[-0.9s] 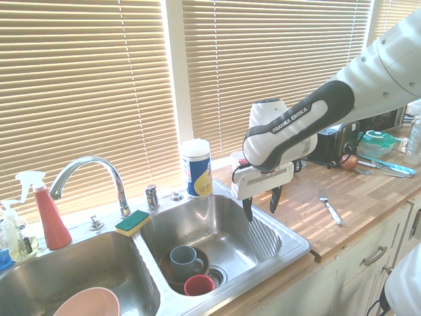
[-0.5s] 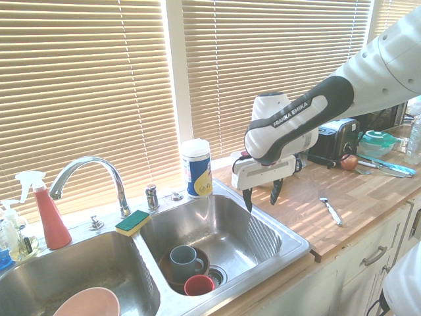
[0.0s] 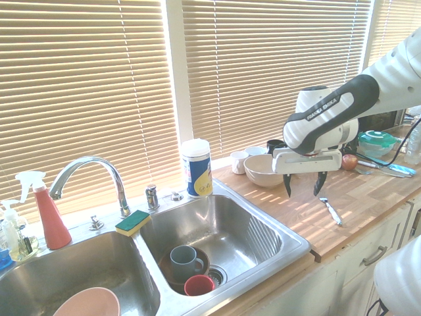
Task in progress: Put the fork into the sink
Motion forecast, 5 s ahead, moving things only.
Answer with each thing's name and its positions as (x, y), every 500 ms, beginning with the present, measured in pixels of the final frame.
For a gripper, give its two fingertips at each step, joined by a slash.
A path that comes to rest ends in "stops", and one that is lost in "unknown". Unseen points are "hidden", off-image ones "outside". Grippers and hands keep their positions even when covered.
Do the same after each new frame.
silver fork: (330, 209) (330, 209) (330, 209) (330, 209) (330, 209) (328, 209) (320, 174) (289, 189) (255, 212) (221, 236) (215, 255)
robot gripper: (289, 197)/(315, 196) (318, 207)/(344, 206) (322, 214)/(346, 213) (323, 220)/(345, 219) (327, 220)/(341, 219) (331, 220)/(337, 219) (326, 184)/(331, 184) (295, 199)/(300, 198) (261, 222)/(266, 220) (226, 245)/(231, 242) (221, 264)/(226, 261)

